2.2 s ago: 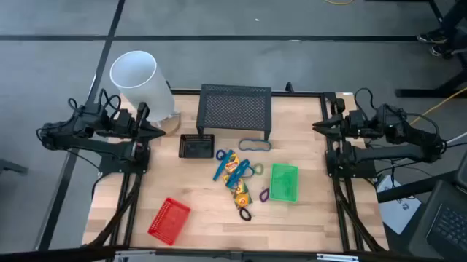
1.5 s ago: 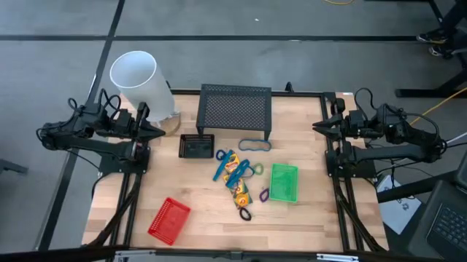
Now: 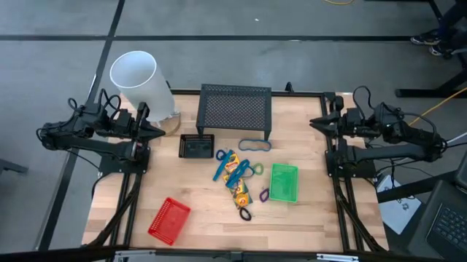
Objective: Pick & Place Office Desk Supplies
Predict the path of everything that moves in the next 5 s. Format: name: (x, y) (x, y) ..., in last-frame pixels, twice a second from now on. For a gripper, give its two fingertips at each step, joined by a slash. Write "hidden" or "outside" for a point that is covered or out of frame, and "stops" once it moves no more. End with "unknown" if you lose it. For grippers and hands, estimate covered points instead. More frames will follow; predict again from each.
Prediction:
robot's left gripper: (174, 135)/(174, 135) (173, 126)/(173, 126) (173, 124)/(173, 125) (177, 116)/(177, 117) (191, 121)/(192, 123) (207, 124)/(209, 134) (221, 144)/(220, 154) (228, 144)/(229, 153) stops
robot's right gripper: (309, 124)/(309, 121) (299, 126)/(299, 123) (294, 122)/(294, 119) (283, 110)/(284, 108) (271, 110)/(272, 108) (265, 121)/(269, 112) (264, 132)/(267, 122) stops

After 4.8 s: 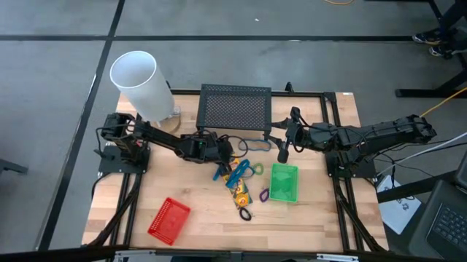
narrow blue clip: (223, 165) (223, 165) (223, 165) (223, 165) (223, 165) (223, 165) (223, 164) (223, 162) (216, 157) (208, 151) hidden
robot's left gripper: (228, 147)/(231, 154) (228, 147)/(231, 155) (229, 159)/(229, 169) (210, 173)/(210, 182) (217, 174)/(217, 183) (215, 172)/(216, 181) (216, 172)/(217, 181) (218, 174)/(218, 178) (226, 178)/(226, 178) (217, 148)/(217, 148) (192, 132)/(192, 132)

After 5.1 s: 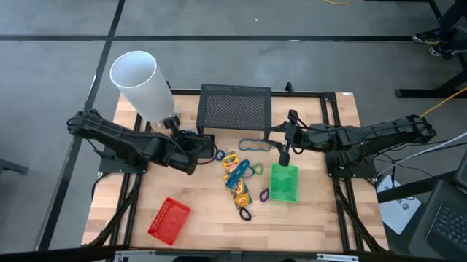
robot's left gripper: (191, 132)/(191, 132) (200, 137)/(200, 137) (201, 138)/(201, 138) (198, 139)/(199, 141) (194, 139)/(196, 145) (213, 143)/(214, 151) (228, 167)/(229, 175) (234, 177)/(235, 185) stops

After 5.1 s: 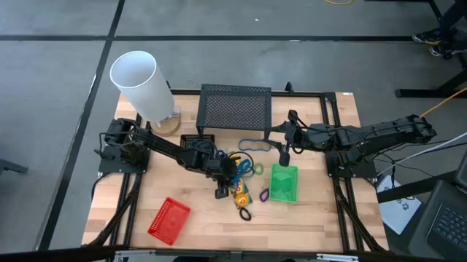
wide blue clip: (239, 172) (238, 173) (225, 157) (209, 141) (202, 144) (201, 146) hidden hidden hidden (200, 147) (200, 147)
robot's left gripper: (234, 179)/(234, 184) (236, 177)/(236, 177) (224, 152)/(224, 152) (206, 141)/(206, 141) (197, 145)/(197, 145) (198, 148)/(198, 148) (198, 142)/(198, 144) (205, 138)/(207, 144) (225, 163)/(225, 169) (235, 175)/(235, 181) (234, 170)/(235, 176)

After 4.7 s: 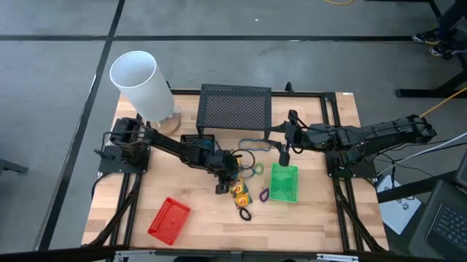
blue carabiner: (239, 175) (239, 173) (239, 171) (239, 170) (239, 170) (238, 170) (238, 168) (225, 157) (206, 141) (203, 142) (201, 145)
robot's left gripper: (235, 174)/(235, 180) (238, 172)/(238, 178) (233, 163)/(234, 169) (232, 164)/(233, 171) (231, 164)/(232, 170) (230, 164)/(232, 170) (233, 167)/(233, 167) (226, 150)/(226, 150) (204, 133)/(204, 133) (195, 137)/(195, 137) (201, 146)/(201, 146)

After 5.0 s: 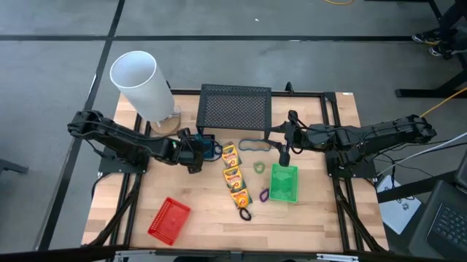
robot's left gripper: (201, 146)/(201, 146) (208, 153)/(208, 153) (203, 147)/(203, 147) (193, 146)/(193, 146) (194, 142)/(194, 145) (192, 137)/(193, 144) (193, 140)/(195, 148) (212, 145)/(213, 155) (235, 152)/(234, 162) (248, 150)/(247, 159) (245, 143)/(245, 152)

